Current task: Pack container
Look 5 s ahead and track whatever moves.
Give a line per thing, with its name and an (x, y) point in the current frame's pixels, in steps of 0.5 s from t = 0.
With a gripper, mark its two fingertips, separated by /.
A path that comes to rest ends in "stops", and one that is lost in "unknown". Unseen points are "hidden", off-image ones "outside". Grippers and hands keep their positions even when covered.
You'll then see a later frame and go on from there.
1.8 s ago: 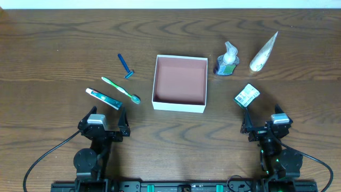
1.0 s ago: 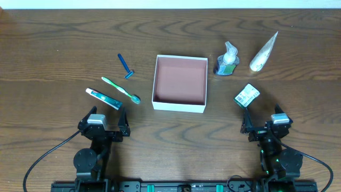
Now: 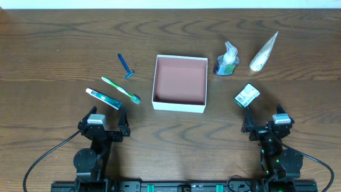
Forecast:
clear soap pump bottle: (228, 60) (228, 60) (228, 60) (228, 60) (228, 60) (227, 60) (227, 61) (228, 65) (231, 71) (220, 46) (182, 42)
robot's right gripper: (248, 107)/(277, 105) (239, 111)/(266, 104) (230, 83)/(254, 73) (225, 67)/(245, 62) (216, 58)/(237, 44) (215, 54)/(234, 45) (223, 52)/(233, 48) (227, 53)/(231, 51) (227, 54)/(231, 52) (222, 24)/(227, 21) (174, 26)/(179, 23)

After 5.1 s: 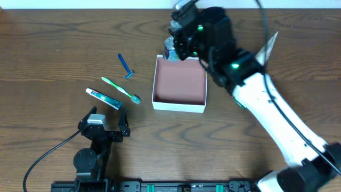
clear soap pump bottle: (173, 43) (170, 54) (169, 57) (168, 57) (167, 59) stops
robot's right gripper: (170, 28)/(175, 25) (166, 37)/(171, 35) (164, 40)/(169, 39) (163, 40)/(167, 38) (162, 44)/(166, 42) (161, 44)/(165, 42) (155, 42)/(168, 38) (155, 35)/(170, 28) (230, 23)/(251, 23) (285, 34)/(303, 41) (281, 36)/(298, 43)

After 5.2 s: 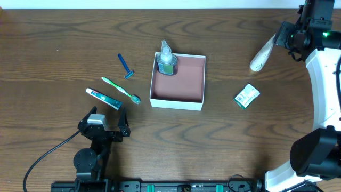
white lotion tube: (263, 54) (263, 54) (264, 54) (259, 45) (226, 34) (200, 40) (192, 48) (185, 55) stops
robot's right gripper: (279, 34)/(296, 41) (273, 34)/(288, 39) (273, 41)/(276, 42) (272, 41)/(272, 41) (229, 14)/(229, 14) (196, 38)/(196, 38) (187, 45)/(187, 45) (184, 50)/(184, 50) (178, 54)/(184, 38) (174, 51)/(185, 26) (202, 47)/(225, 26)

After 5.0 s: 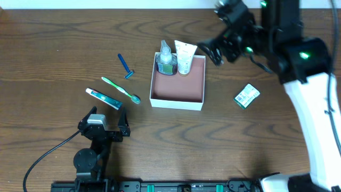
green and white soap packet: (247, 96) (247, 96) (247, 96) (247, 96) (247, 97) (242, 89) (226, 65) (212, 52) (207, 52) (202, 53) (201, 59)
robot's right gripper: (199, 44)/(223, 22) (236, 65)/(264, 73) (246, 89)/(264, 104) (241, 86)/(255, 100) (242, 93)/(253, 104) (240, 93)/(248, 99) (220, 63)/(227, 67) (206, 52)/(212, 52) (202, 52)/(208, 53) (198, 51)/(203, 54) (198, 60)/(204, 64)

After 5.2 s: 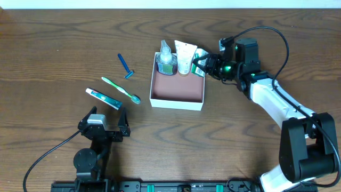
green and white soap packet: (200, 62) (191, 74) (182, 86) (178, 91) stops
robot's left gripper: (96, 107)/(124, 108) (96, 107)/(124, 108) (96, 107)/(124, 108) (96, 107)/(124, 108) (96, 107)/(124, 108) (95, 107)/(122, 108) (98, 115)/(124, 113) (101, 92)/(127, 89) (103, 101)/(123, 87) (103, 108)/(116, 89) (97, 112)/(109, 92)
robot's right gripper: (195, 62)/(201, 65) (195, 61)/(202, 65) (193, 60)/(204, 66) (193, 60)/(202, 65) (244, 52)/(256, 63) (270, 67)/(290, 84) (276, 75)/(295, 93) stops

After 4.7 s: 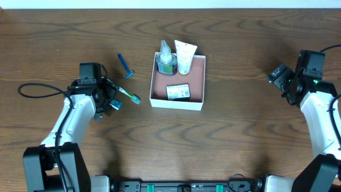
teal toothpaste tube: (104, 99) (104, 99) (102, 100) (100, 100) (98, 100) (95, 103) (110, 105) (134, 95) (161, 83) (180, 80) (188, 81)
robot's left gripper: (98, 109)/(111, 89) (98, 114)/(110, 95) (102, 124)/(116, 107) (92, 114)/(105, 100) (90, 104)/(102, 95) (92, 101)/(96, 98) (107, 102)/(110, 100) (125, 87)/(126, 86) (154, 67)/(156, 68) (188, 73)/(190, 74) (196, 69)/(199, 70)

